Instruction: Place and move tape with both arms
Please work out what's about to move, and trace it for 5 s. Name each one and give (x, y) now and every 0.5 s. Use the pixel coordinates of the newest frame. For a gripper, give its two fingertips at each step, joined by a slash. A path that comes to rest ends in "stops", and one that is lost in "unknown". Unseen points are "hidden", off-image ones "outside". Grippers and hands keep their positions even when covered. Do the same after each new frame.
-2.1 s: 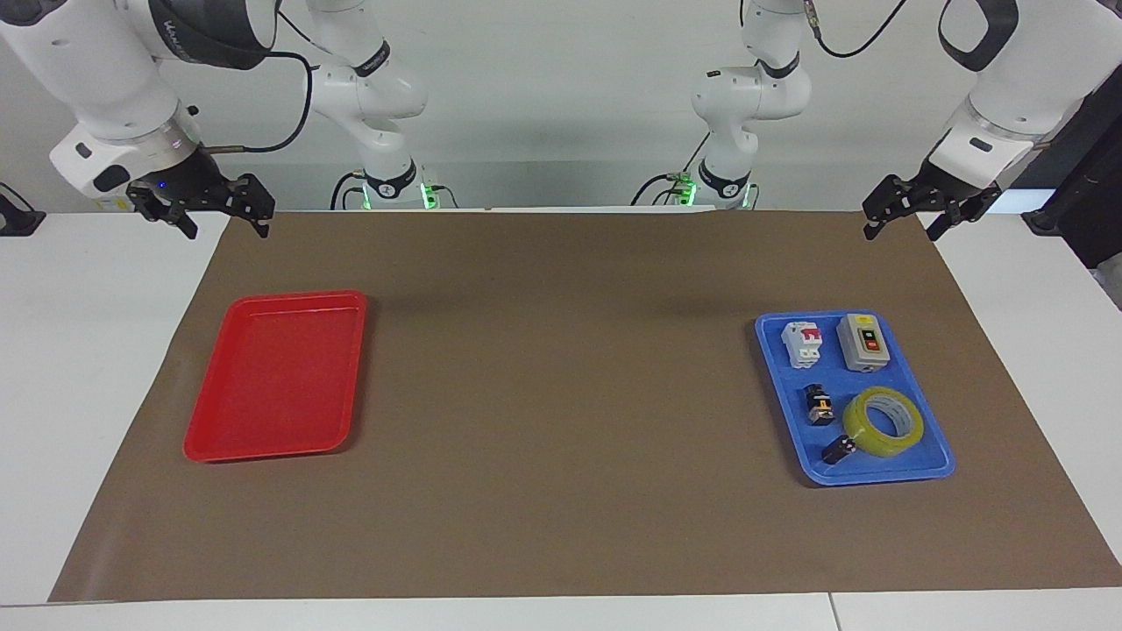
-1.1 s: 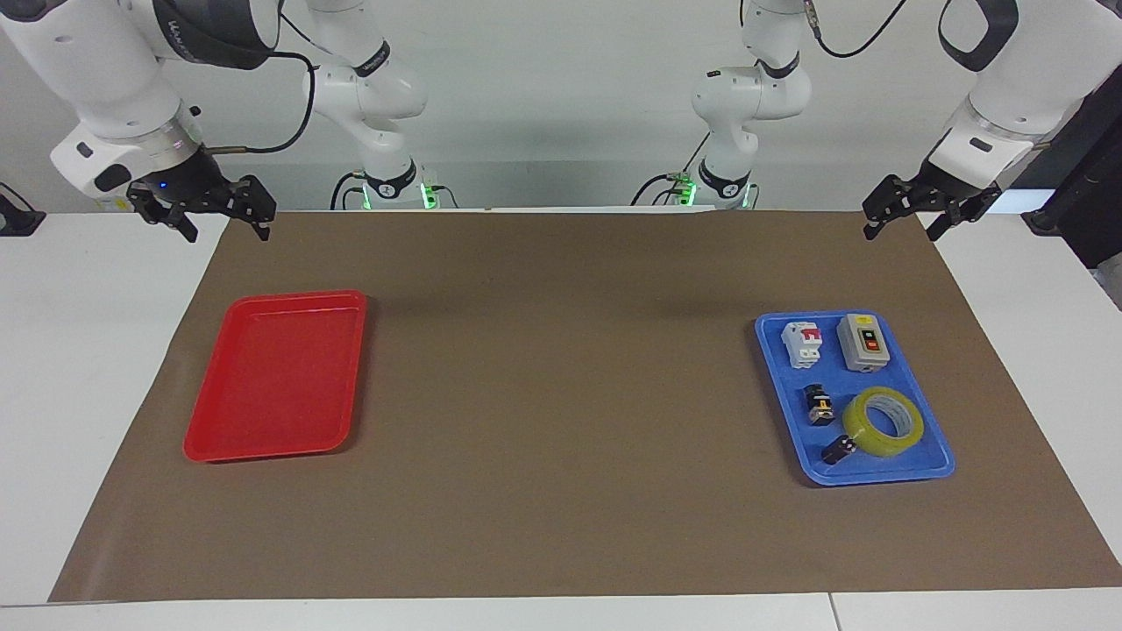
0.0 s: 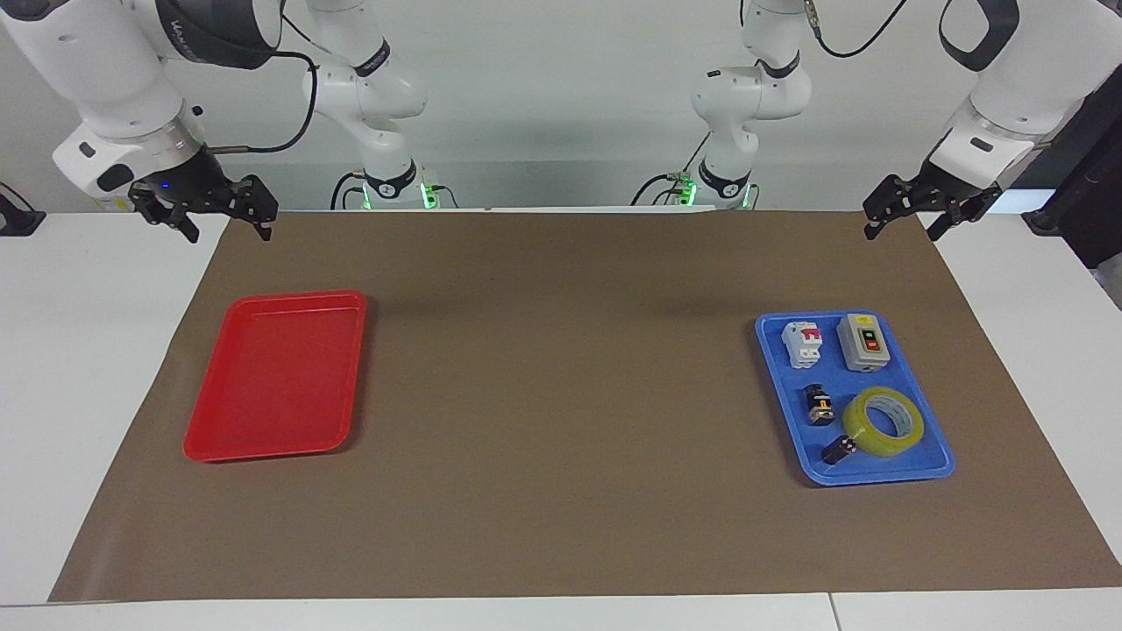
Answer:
yellow tape roll: (884, 421) (884, 421) (884, 421) (884, 421) (884, 421) (884, 421) (880, 419) (870, 398) (818, 366) (680, 372) (599, 376)
robot's left gripper: (875, 233)/(934, 233) (875, 233)/(935, 233) (888, 262)/(947, 260) (899, 343)/(952, 338) (897, 397)/(946, 390) (891, 414)/(938, 407) (892, 418)/(923, 412) (902, 404)/(913, 402) (855, 365)/(867, 364) (688, 373)/(699, 371) (608, 379)/(619, 377)

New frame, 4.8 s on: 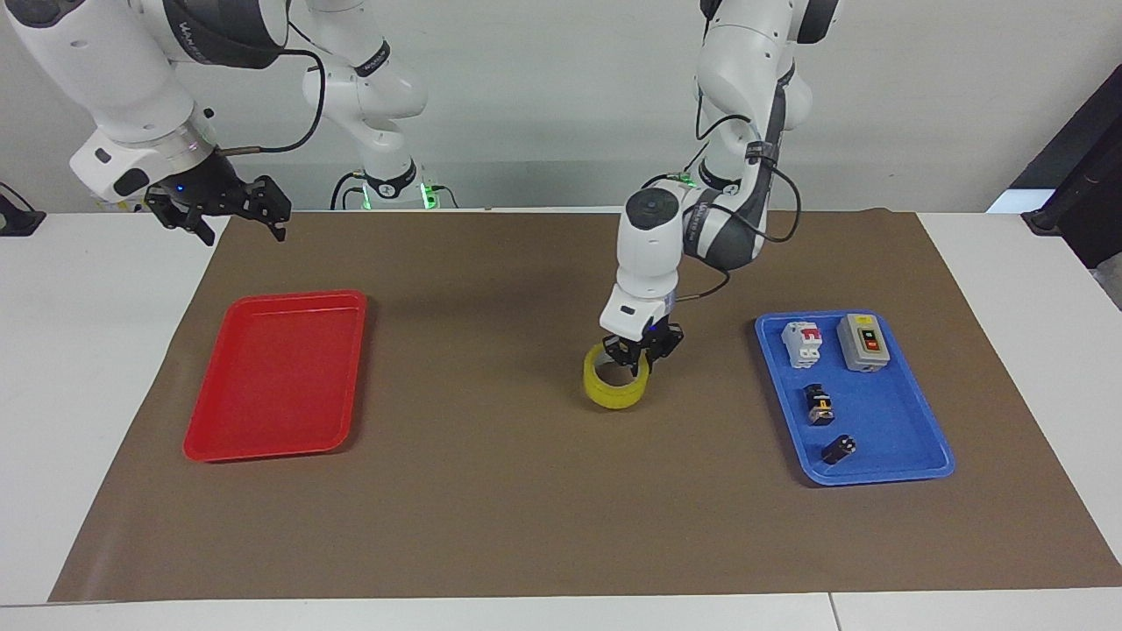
yellow tape roll: (615, 375) (576, 378) (575, 377) (575, 377) (575, 377) (575, 377) (570, 375) (494, 382) (384, 378) (294, 369) (284, 371)
robot's left gripper: (636, 376)/(646, 374) (593, 381)/(604, 379) (595, 379)/(641, 370) (718, 340)/(769, 330) (833, 294)/(887, 285) (862, 253)/(919, 248) (876, 245)/(933, 241) stops
robot's right gripper: (213, 239)/(278, 235) (213, 239)/(278, 235) (254, 254)/(318, 244) (437, 305)/(496, 298) (514, 372)/(565, 366) (525, 376)/(562, 372) (539, 376)/(550, 375) (510, 381)/(520, 379) (327, 382)/(340, 379) (246, 380)/(258, 376) (250, 375)/(262, 372)

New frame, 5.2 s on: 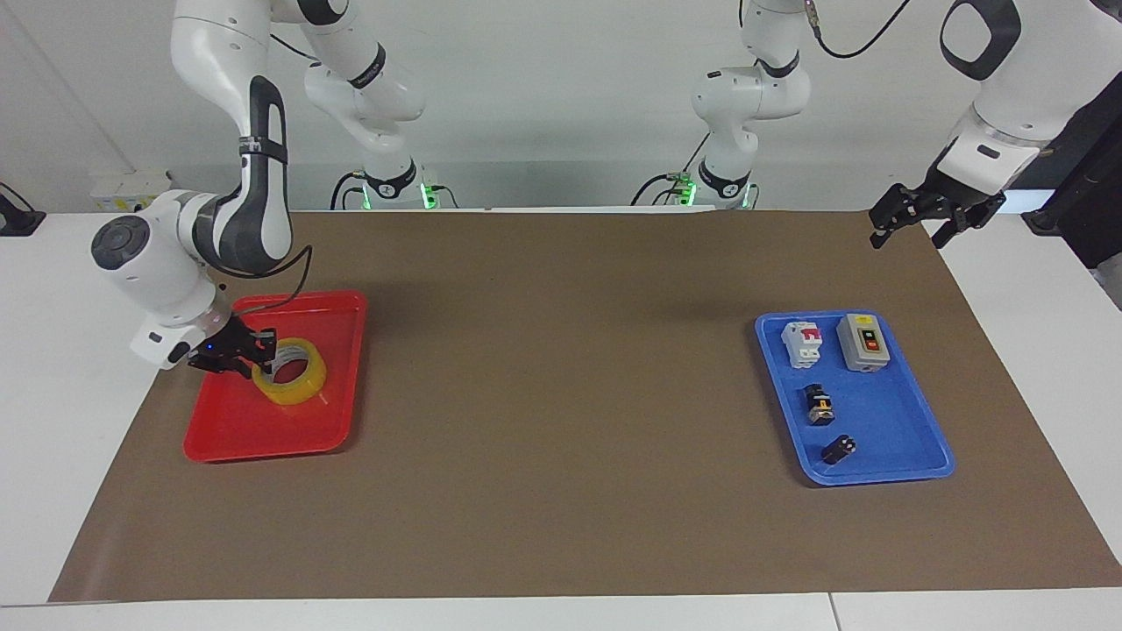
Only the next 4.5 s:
robot's right gripper: (249, 375)/(267, 370) (187, 324)/(248, 308) (163, 248)/(232, 240) (189, 236)/(257, 231) stops

